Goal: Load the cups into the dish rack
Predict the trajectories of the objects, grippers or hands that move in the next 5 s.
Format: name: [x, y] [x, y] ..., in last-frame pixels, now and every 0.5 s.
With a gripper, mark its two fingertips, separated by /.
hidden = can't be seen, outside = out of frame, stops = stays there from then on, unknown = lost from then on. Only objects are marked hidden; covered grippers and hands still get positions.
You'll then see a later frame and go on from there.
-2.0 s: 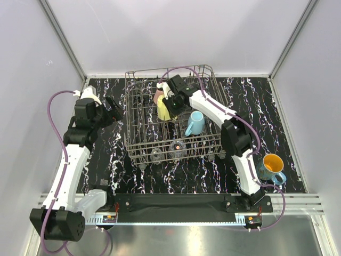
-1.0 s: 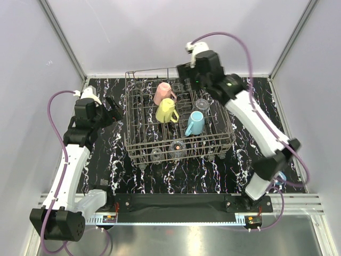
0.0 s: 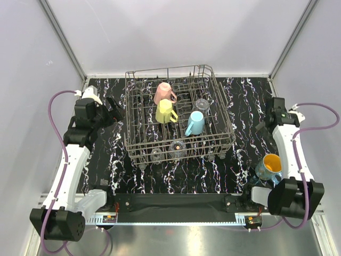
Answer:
blue butterfly mug with orange interior: [271, 169] [271, 169] [270, 168] [269, 167] [272, 125] [224, 81] [205, 65] [203, 77] [206, 81] [205, 83] [206, 84]
robot's left gripper: [108, 118]/[124, 111] [108, 118]/[125, 111] [109, 118]/[125, 111] [109, 118]/[125, 111] [120, 112]/[133, 106] [132, 98]/[142, 97] [156, 93]/[165, 104] [171, 89]/[181, 108] [186, 75]/[194, 98] [199, 80]/[202, 94] [201, 82]/[203, 91]
robot's right gripper: [264, 134]/[277, 148] [264, 149]/[274, 162] [262, 155]/[269, 166] [264, 158]/[266, 160] [270, 114]/[272, 117] [220, 68]/[221, 70] [206, 49]/[205, 52] [206, 66]/[204, 69] [210, 70]/[207, 72] stops

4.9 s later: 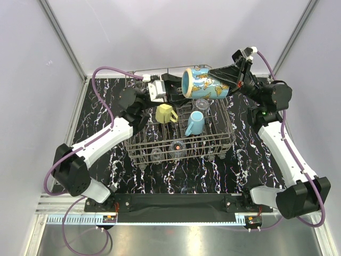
blue butterfly mug with orange interior: [206, 84] [205, 86] [205, 88] [205, 85] [198, 86] [189, 85] [172, 83] [152, 81] [146, 83] hidden hidden
robot's left gripper: [200, 82]/[203, 92] [200, 85]/[202, 93] [202, 90]/[202, 95] [203, 90]/[204, 95] [195, 94]/[195, 98] [185, 96]/[186, 99] [168, 92]/[171, 94] [145, 93]/[149, 93] [140, 89]/[143, 89] stops
robot's right gripper: [208, 72]/[205, 75] [208, 74]/[205, 76] [208, 77]/[205, 79] [214, 71]/[201, 79] [207, 74]/[197, 89] [215, 80]/[212, 94] [222, 87]/[231, 98] [224, 92]/[236, 103] stops

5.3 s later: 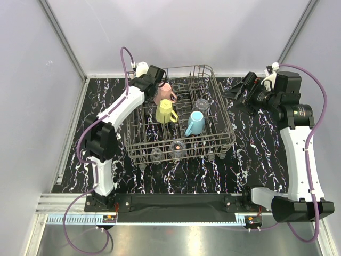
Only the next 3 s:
robot's left gripper: [142, 95]/[145, 94] [142, 100]/[145, 98] [144, 103]/[146, 102] [144, 104]/[147, 103] [143, 106]/[150, 103] [141, 101]/[156, 93] [138, 99]/[156, 91]
robot's right gripper: [223, 94]/[235, 105] [223, 95]/[235, 106] [222, 96]/[234, 107] [220, 98]/[231, 110] [220, 100]/[230, 111] [220, 102]/[230, 113] [220, 107]/[232, 117]

